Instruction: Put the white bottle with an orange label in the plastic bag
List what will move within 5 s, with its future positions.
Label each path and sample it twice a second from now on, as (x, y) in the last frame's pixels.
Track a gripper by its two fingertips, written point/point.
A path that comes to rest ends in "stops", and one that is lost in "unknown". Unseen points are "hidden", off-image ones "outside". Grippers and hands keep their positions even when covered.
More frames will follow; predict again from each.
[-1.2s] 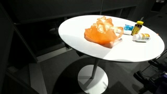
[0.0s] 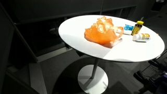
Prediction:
white bottle with orange label: (142, 38) (142, 38) (142, 38) (142, 38) (142, 38) (142, 38) (143, 38) (144, 39) (141, 36) (135, 30) (129, 24)
gripper: (163, 5)/(158, 10) (162, 3)/(156, 8) (155, 11)/(152, 15) (153, 21)/(152, 25) (152, 22)/(152, 26) (147, 28)/(147, 32) (142, 34)/(143, 39) (141, 36)/(142, 40) (141, 37)/(141, 40) (133, 29)/(132, 31) (126, 22)/(124, 22)

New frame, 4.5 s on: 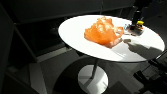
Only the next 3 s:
white bottle with orange label: (135, 30) (128, 23) (124, 25) (121, 28) (113, 31) (109, 33) (108, 32)
gripper: (132, 28)/(132, 30) (126, 22)/(124, 22) (125, 23)/(124, 24) (119, 27)/(117, 28) (111, 30)/(109, 31) (111, 28)/(108, 29) (122, 22)/(118, 23)

